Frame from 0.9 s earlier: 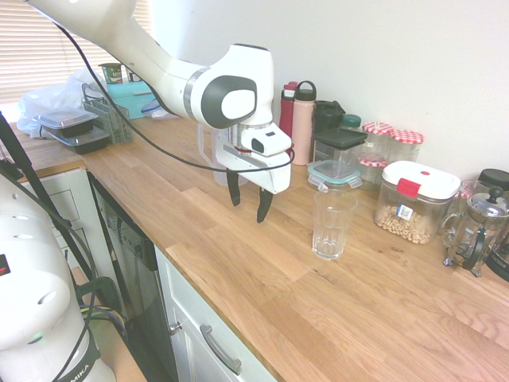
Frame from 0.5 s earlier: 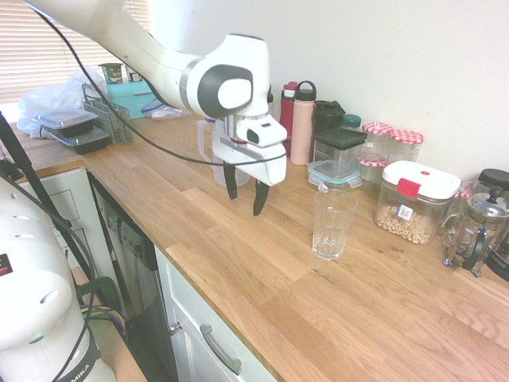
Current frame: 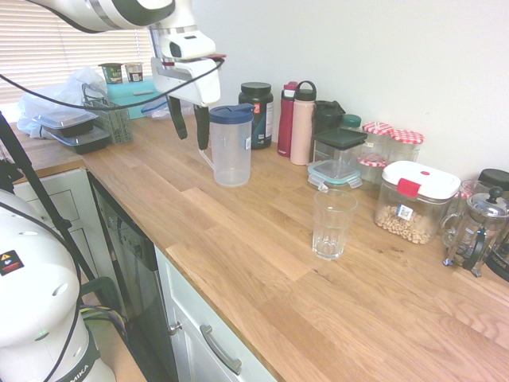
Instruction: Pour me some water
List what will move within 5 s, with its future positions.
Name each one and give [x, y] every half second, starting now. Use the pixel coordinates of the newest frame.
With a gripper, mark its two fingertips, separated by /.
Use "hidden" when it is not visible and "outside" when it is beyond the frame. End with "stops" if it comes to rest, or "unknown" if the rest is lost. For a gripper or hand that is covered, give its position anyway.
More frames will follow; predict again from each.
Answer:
clear pitcher with blue lid: [230, 145] [230, 145] [230, 145] [231, 144] [232, 144] [234, 143] [226, 133] [228, 144] [238, 170] [248, 197] [336, 226]
gripper: [203, 142]/[184, 133] [185, 129]/[169, 121] [204, 134]/[189, 127] [217, 136]/[203, 129] [216, 137]/[208, 132] [217, 137]/[214, 135] [216, 126]/[214, 125] [199, 112]/[197, 111] [204, 129]/[200, 129] [240, 186]/[235, 185] [357, 214]/[352, 213]

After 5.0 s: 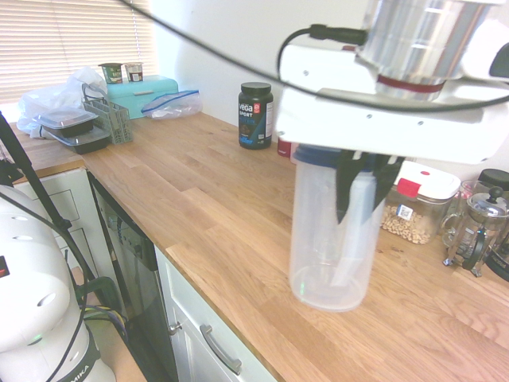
clear pitcher with blue lid: [336, 226] [379, 232] [367, 240] [375, 239] [369, 233] [372, 210] [368, 197] [312, 209] [253, 176] [233, 146] [223, 137]
gripper: [357, 214]/[352, 213] [402, 200]/[397, 200] [381, 203]/[376, 203] [388, 199]/[384, 200] [378, 199]/[374, 200] [388, 180]/[384, 180] [401, 188]/[396, 187] [336, 215]/[330, 214] [237, 168]/[233, 167] [201, 138]/[199, 137] [207, 139]/[205, 138]

